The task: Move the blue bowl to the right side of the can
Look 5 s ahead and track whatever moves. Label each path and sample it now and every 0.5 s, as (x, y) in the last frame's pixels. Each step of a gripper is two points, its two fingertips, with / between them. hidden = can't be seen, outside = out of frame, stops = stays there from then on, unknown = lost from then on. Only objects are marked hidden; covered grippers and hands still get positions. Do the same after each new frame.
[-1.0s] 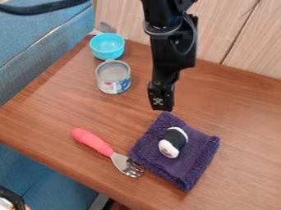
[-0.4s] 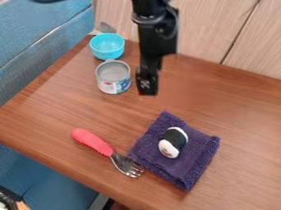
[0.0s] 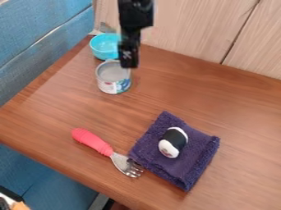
blue bowl: (107, 46) (107, 46) (106, 46) (104, 47) (102, 46) (100, 45) (123, 34) (152, 30) (185, 67) (211, 97) (209, 104)
robot gripper: (129, 66)/(131, 52) (101, 50)/(104, 37) (90, 53)/(93, 39) (92, 59)/(96, 46) (95, 59)/(98, 48) (98, 57)/(100, 49) (119, 48)/(122, 40) (145, 47)/(149, 38) (170, 85)/(176, 75) (190, 117)/(198, 106) (187, 123)/(196, 112)

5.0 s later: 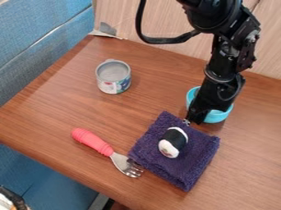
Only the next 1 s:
robot gripper: (187, 123)/(196, 112) (187, 123)/(197, 110) (186, 118)/(200, 98)

